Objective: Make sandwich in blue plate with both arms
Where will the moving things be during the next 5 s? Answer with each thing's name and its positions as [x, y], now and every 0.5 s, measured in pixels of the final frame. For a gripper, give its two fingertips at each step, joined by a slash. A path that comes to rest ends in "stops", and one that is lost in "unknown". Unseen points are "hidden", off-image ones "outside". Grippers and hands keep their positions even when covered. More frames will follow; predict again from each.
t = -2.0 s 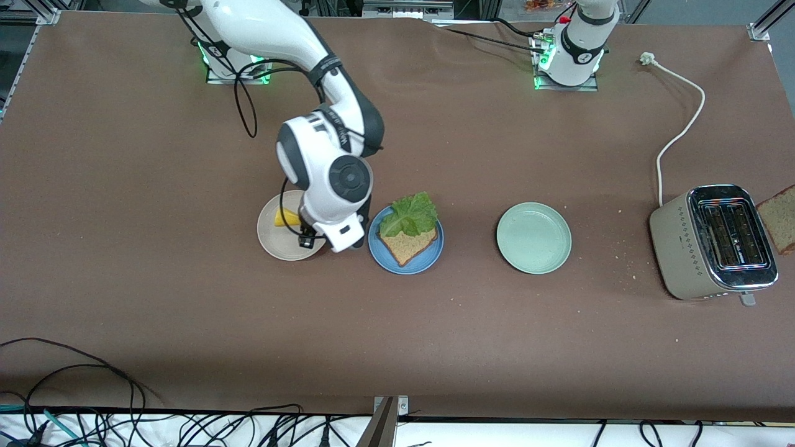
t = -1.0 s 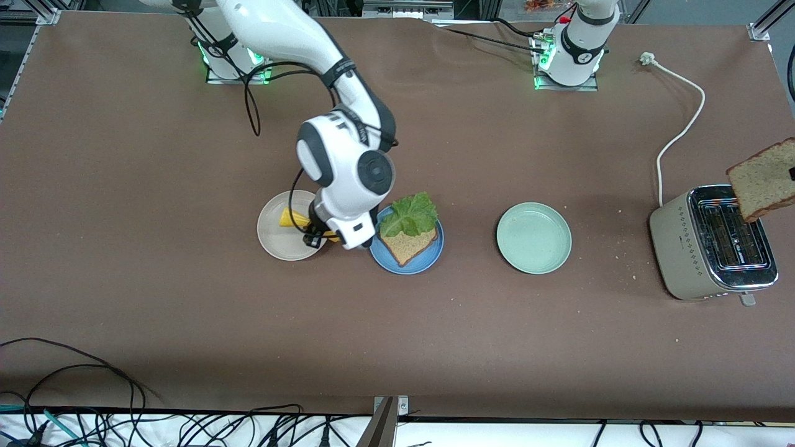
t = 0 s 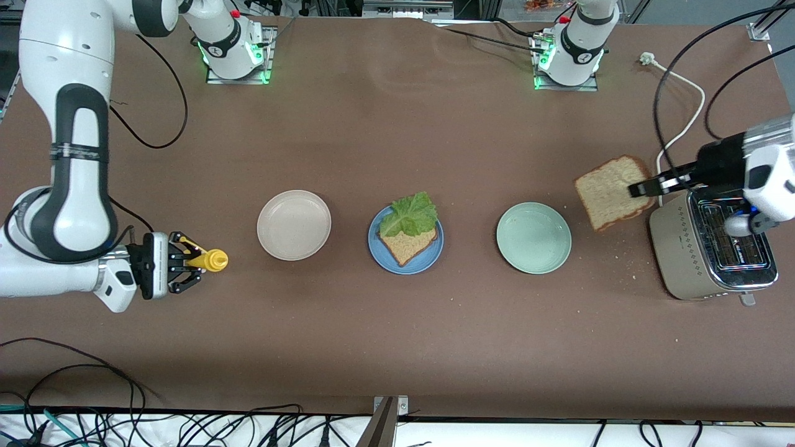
yellow mustard bottle: [209, 260] [209, 245] [211, 231] [221, 227] [222, 223] stops
slice of bread: [614, 192] [529, 220] [460, 238] [432, 236] [420, 238] [408, 241] stops
robot's left gripper: [630, 190]/[633, 189] [535, 223]/[537, 221] [472, 232]/[474, 230] [431, 229]/[433, 228] [415, 232]/[417, 231] [415, 233]/[416, 231] [413, 229]/[415, 227] [410, 226]/[412, 224] [416, 232]/[420, 229] [410, 231]/[421, 221] [410, 228]/[422, 217]
robot's right gripper: [214, 262]/[215, 259] [222, 250]/[222, 247] [227, 234]/[226, 231] [239, 231]/[239, 228] [242, 224]/[242, 222] [236, 237]/[234, 212] [204, 244]/[204, 212] [160, 252]/[160, 218] [122, 240]/[125, 209] [110, 218]/[125, 194] [109, 200]/[139, 182]

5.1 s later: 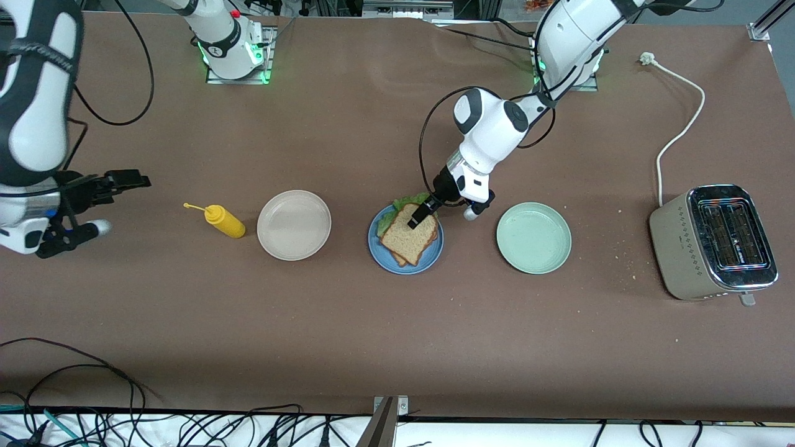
robot's left gripper: [410, 226]/[422, 216] [413, 226]/[426, 215] [420, 214]/[434, 203] [425, 203]/[439, 192] [478, 198]/[499, 187] [554, 200]/[585, 188] [622, 199]/[662, 185] [655, 200]/[696, 186] [661, 196]/[705, 184] [682, 188]/[728, 181] [669, 186]/[717, 182]
robot's right gripper: [113, 197]/[148, 182] [117, 192]/[160, 181] [74, 146]/[121, 143] [76, 158]/[123, 157] [63, 157]/[113, 157] [73, 158]/[122, 158] stops

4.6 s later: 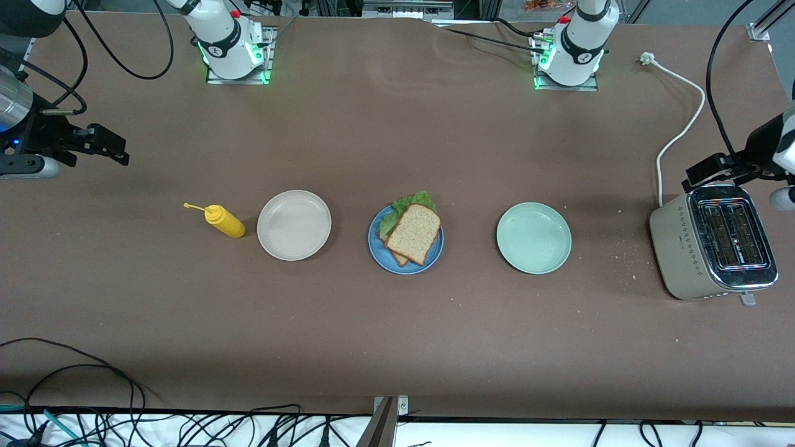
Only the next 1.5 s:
robot's left gripper: [684, 187]/[731, 181] [669, 187]/[717, 183] stops

